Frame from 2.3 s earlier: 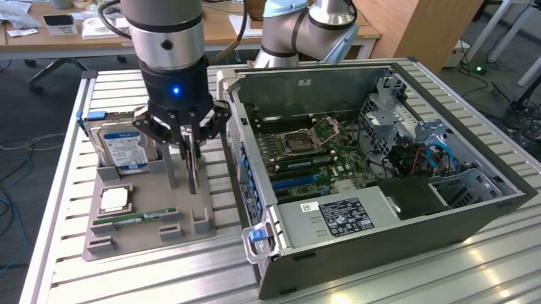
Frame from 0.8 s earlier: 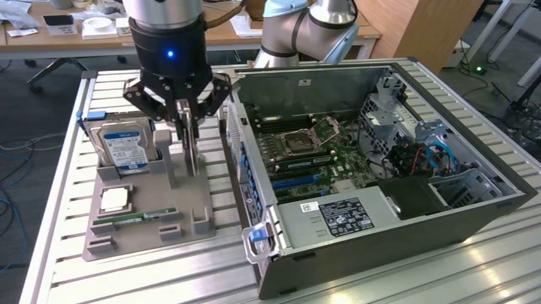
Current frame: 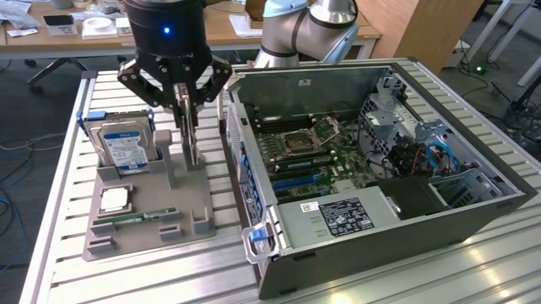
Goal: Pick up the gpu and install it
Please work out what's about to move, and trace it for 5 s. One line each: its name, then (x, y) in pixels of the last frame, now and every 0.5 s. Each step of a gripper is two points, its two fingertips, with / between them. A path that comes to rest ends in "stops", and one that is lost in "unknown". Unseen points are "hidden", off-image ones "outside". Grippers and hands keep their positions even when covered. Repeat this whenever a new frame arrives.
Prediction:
graphics card: (185, 126) (184, 118) (183, 110) (183, 102) (182, 95) (182, 94) (189, 93) (202, 93) (217, 91) (232, 90) (248, 89)
gripper: (194, 125)/(182, 126) (193, 117)/(181, 118) (192, 110)/(180, 111) (192, 103)/(179, 104) (192, 98)/(179, 99) (192, 98)/(179, 99) (197, 97)/(184, 98) (209, 96)/(196, 97) (223, 95)/(210, 96) (237, 93)/(225, 94) (251, 92)/(239, 93)

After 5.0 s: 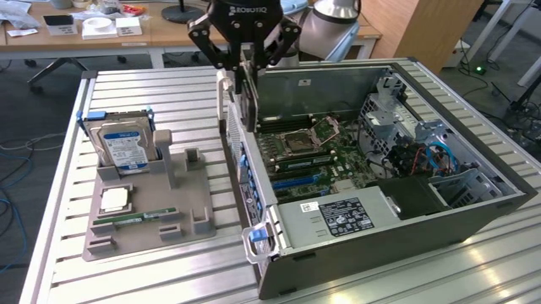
graphics card: (248, 89) (263, 89) (277, 88) (292, 86) (303, 86) (314, 85) (325, 84) (330, 84) (334, 84) (339, 83) (343, 83)
gripper: (251, 92)/(239, 93) (265, 91)/(253, 92) (279, 89)/(267, 90) (291, 88)/(280, 89) (302, 87)/(291, 87) (313, 85)/(302, 86) (324, 84)/(313, 85) (332, 83)/(322, 84) (337, 83)/(327, 83) (341, 82)/(331, 83) (346, 82)/(336, 82)

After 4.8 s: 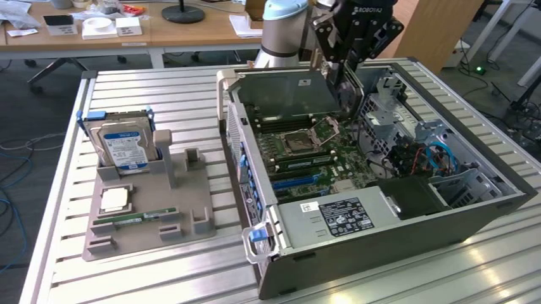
graphics card: (342, 83) (345, 83) (346, 82) (348, 82) (353, 82) (355, 81) (355, 82) stops
gripper: (344, 82)/(334, 83) (347, 81)/(337, 82) (347, 81)/(337, 82) (350, 81)/(341, 82) (356, 81)/(346, 81) (358, 80)/(348, 81) (357, 81)/(348, 82) stops

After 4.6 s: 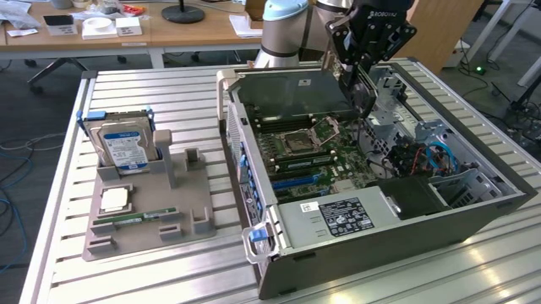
graphics card: (353, 84) (353, 86) (352, 88) (352, 89) (352, 89) (354, 89) (357, 89) (363, 89) (369, 88) (375, 87) (377, 89)
gripper: (357, 83)/(347, 84) (356, 85)/(346, 86) (355, 87)/(346, 87) (355, 87)/(346, 88) (355, 87)/(346, 88) (357, 88)/(348, 89) (360, 88)/(351, 89) (366, 88)/(357, 89) (373, 88)/(364, 89) (380, 88)/(372, 88) (383, 90)/(374, 90)

